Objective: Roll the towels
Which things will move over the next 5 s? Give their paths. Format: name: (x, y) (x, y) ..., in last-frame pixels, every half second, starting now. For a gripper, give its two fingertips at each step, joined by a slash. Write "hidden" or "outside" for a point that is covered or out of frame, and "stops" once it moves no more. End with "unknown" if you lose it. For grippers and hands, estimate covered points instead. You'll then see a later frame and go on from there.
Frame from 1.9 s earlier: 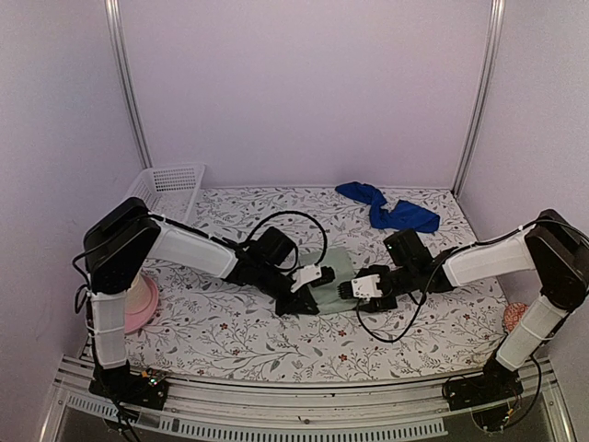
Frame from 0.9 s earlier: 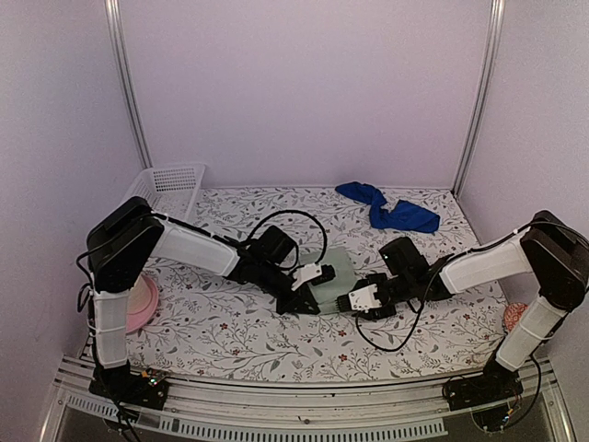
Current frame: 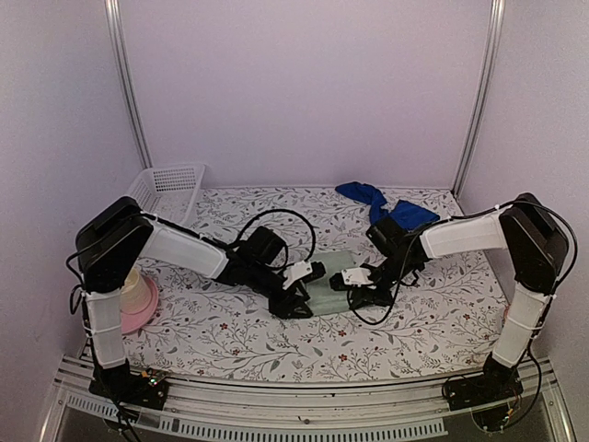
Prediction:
robot's left gripper: (307, 300)/(310, 315) (308, 286)/(313, 303) (312, 282)/(319, 300) (320, 294)/(323, 304) (319, 296)/(322, 304) (318, 295)/(322, 303) (319, 295)/(322, 302) (316, 291)/(323, 303) (299, 271)/(315, 299) (314, 286)/(320, 317) (314, 297)/(315, 318)
robot's right gripper: (352, 308)/(351, 305) (354, 305)/(353, 303) (355, 305)/(355, 303) (354, 305)/(354, 302) (355, 301)/(355, 294) (355, 290)/(355, 287) (355, 303)/(355, 302) (355, 295)/(355, 294) stops

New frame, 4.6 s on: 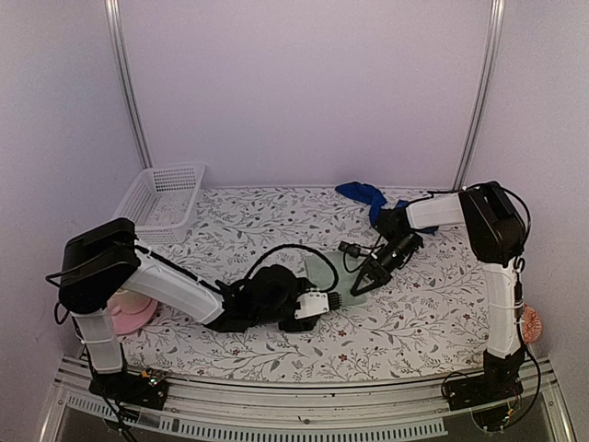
robot's left gripper: (314, 288)/(318, 316) (315, 296)/(316, 316) (317, 307)/(317, 309) (317, 309)/(317, 309) (312, 304)/(312, 305) (313, 311)/(313, 311) (312, 309)/(312, 309) (313, 309)/(313, 309) (313, 309)/(313, 309) (311, 304)/(312, 313) (293, 280)/(301, 306)
robot's right gripper: (354, 295)/(355, 294) (355, 295)/(355, 294) (355, 295)/(355, 295) (362, 292)/(361, 286) (370, 322)/(361, 291) (352, 311)/(347, 280) (355, 312)/(350, 283) (352, 308)/(348, 283) (351, 309)/(347, 290) (346, 300)/(345, 295) (343, 302)/(342, 299)

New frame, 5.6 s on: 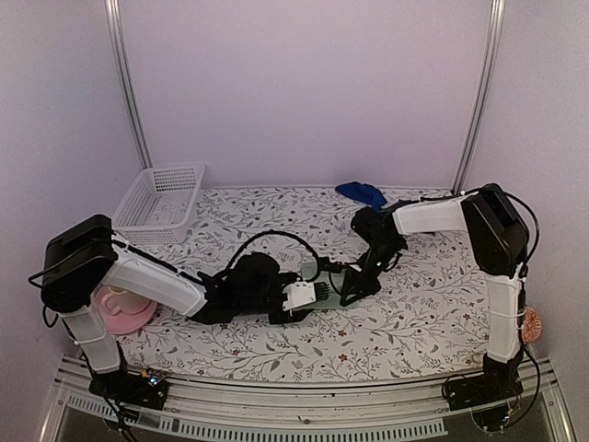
robot's left gripper: (308, 286)/(312, 310) (309, 295)/(311, 315) (310, 309)/(310, 311) (316, 309)/(316, 311) (320, 305)/(320, 307) (318, 303)/(319, 305) (318, 303)/(318, 304) (317, 302)/(317, 303) (316, 300)/(316, 302) (311, 294)/(313, 305) (295, 281)/(303, 306)
robot's right gripper: (344, 307)/(344, 304) (345, 308)/(345, 305) (346, 309)/(345, 305) (360, 308)/(357, 296) (364, 300)/(361, 280) (359, 304)/(355, 282) (356, 312)/(351, 292) (353, 305)/(350, 285) (353, 302)/(350, 283) (350, 294)/(350, 288) (350, 294)/(349, 289)

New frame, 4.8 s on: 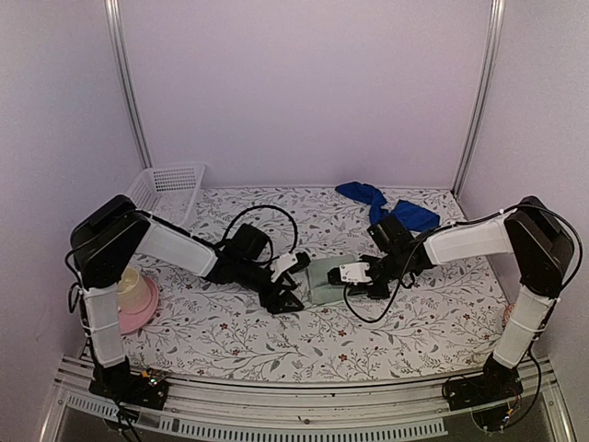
light green towel: (334, 280) (335, 281) (336, 289) (336, 294) (337, 293) stops
robot's left gripper: (295, 289)/(302, 308) (302, 287)/(310, 317) (315, 288)/(320, 318) (318, 301)/(320, 325) (322, 313)/(322, 316) (328, 310)/(329, 313) (325, 302)/(325, 304) (327, 300)/(328, 302) (327, 300)/(328, 302) (319, 295)/(323, 309) (312, 283)/(320, 311)
robot's right gripper: (350, 294)/(349, 290) (349, 297)/(348, 292) (350, 309)/(349, 305) (352, 311)/(351, 307) (354, 313)/(352, 308) (364, 310)/(360, 295) (364, 302)/(361, 276) (361, 307)/(354, 281) (360, 310)/(355, 289) (355, 299)/(353, 292) (352, 302)/(351, 296)

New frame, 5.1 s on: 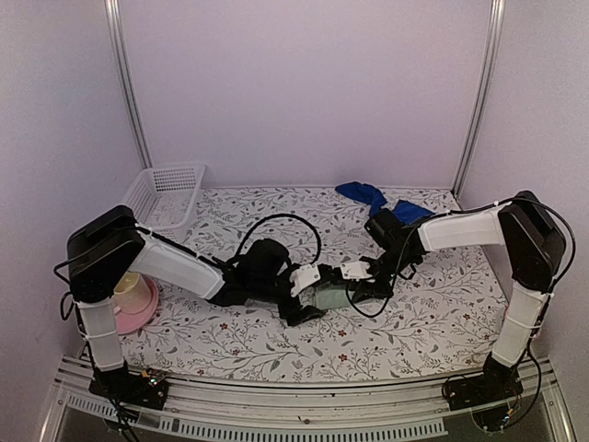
light green towel: (341, 291) (341, 297) (341, 299) (342, 299) (343, 299) (352, 300) (356, 298) (355, 294) (354, 294) stops
robot's left gripper: (314, 285)/(323, 314) (317, 293)/(323, 323) (323, 296)/(327, 324) (329, 303)/(331, 325) (331, 313)/(332, 320) (340, 313)/(341, 318) (343, 309)/(344, 313) (341, 306)/(342, 309) (340, 305)/(341, 307) (339, 304)/(341, 308) (319, 297)/(328, 310)
robot's right gripper: (353, 303)/(351, 297) (355, 311)/(353, 306) (357, 312)/(355, 308) (359, 315)/(356, 311) (360, 317)/(357, 311) (370, 308)/(365, 289) (375, 295)/(372, 273) (382, 296)/(377, 273) (376, 309)/(369, 287) (369, 306)/(364, 291) (365, 302)/(363, 291)

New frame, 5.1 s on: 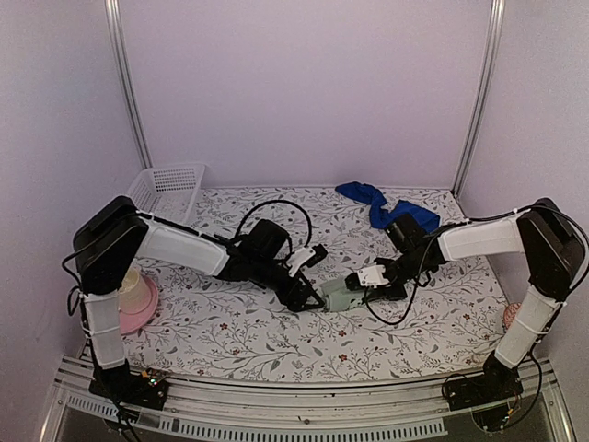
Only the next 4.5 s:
light green towel: (350, 293) (348, 297) (346, 302) (346, 303) (346, 303) (350, 301) (358, 297) (365, 292) (366, 283) (366, 279)
robot's left gripper: (310, 288)/(322, 305) (318, 282)/(330, 313) (331, 295)/(338, 324) (332, 303)/(336, 325) (332, 297)/(337, 323) (341, 304)/(344, 324) (345, 308)/(347, 316) (353, 300)/(357, 305) (359, 291)/(364, 292) (357, 286)/(362, 285)
robot's right gripper: (366, 302)/(363, 292) (366, 308)/(362, 298) (366, 313)/(362, 304) (366, 314)/(362, 304) (366, 314)/(362, 304) (367, 313)/(362, 303) (374, 308)/(369, 290) (392, 277)/(395, 251) (390, 245)/(400, 230) (385, 259)/(390, 254)

